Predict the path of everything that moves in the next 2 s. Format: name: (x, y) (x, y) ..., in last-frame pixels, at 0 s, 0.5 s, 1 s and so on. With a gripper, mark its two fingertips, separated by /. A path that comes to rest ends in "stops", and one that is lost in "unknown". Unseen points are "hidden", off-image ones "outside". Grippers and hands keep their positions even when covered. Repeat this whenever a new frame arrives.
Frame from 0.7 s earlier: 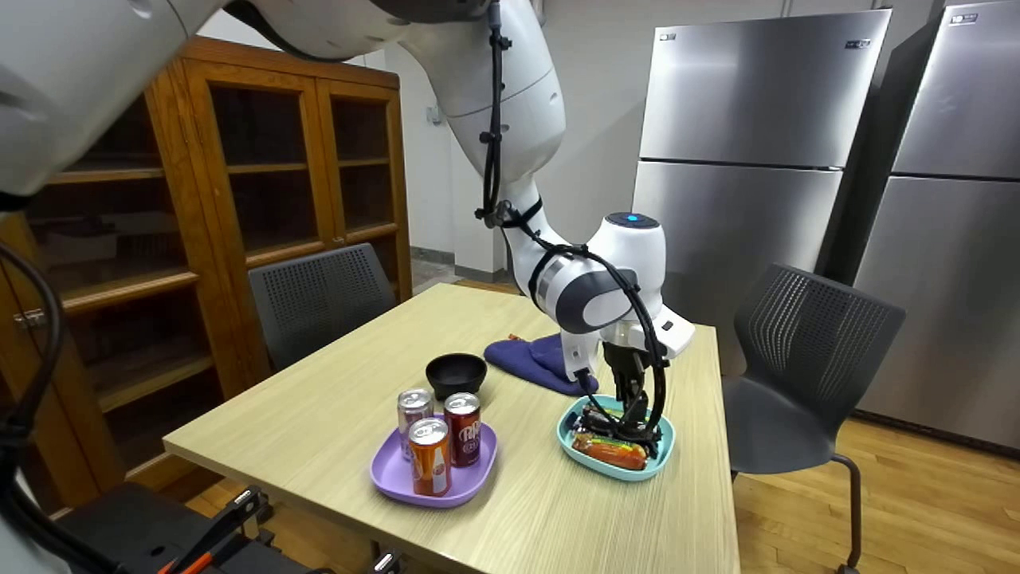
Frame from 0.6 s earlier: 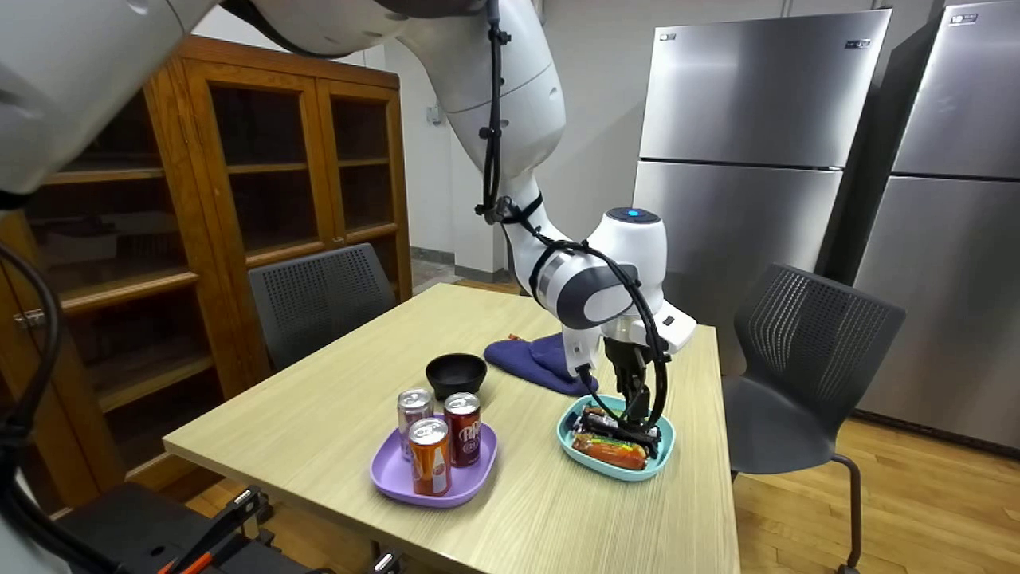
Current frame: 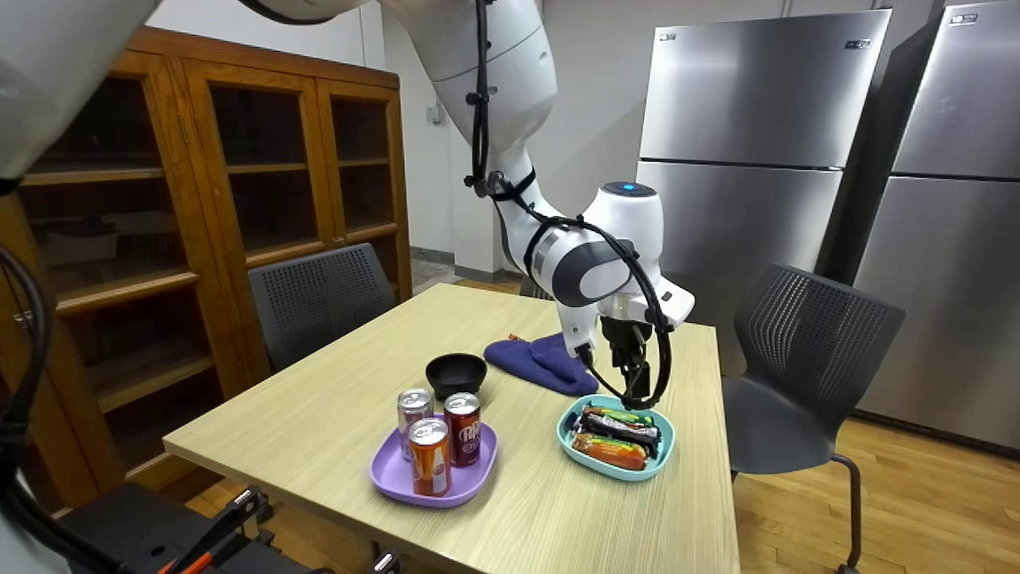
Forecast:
gripper: (636, 405)/(618, 369) (622, 393)/(592, 361) (604, 382)/(564, 353) (573, 379)/(525, 353) (559, 414)/(506, 390)

